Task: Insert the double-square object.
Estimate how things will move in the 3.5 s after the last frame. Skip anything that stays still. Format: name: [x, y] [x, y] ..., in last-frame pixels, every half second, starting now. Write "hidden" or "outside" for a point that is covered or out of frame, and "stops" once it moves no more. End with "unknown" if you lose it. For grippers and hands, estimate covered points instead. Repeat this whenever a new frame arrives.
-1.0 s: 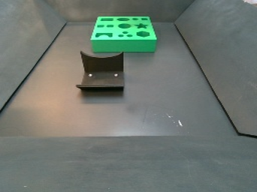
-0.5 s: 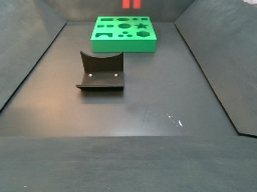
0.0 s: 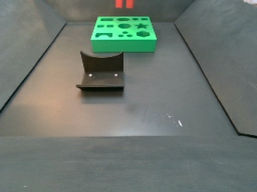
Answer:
red double-square peg: [124, 4] [124, 6] [120, 8] [115, 9] [110, 9] [105, 11] [103, 11] [106, 11]

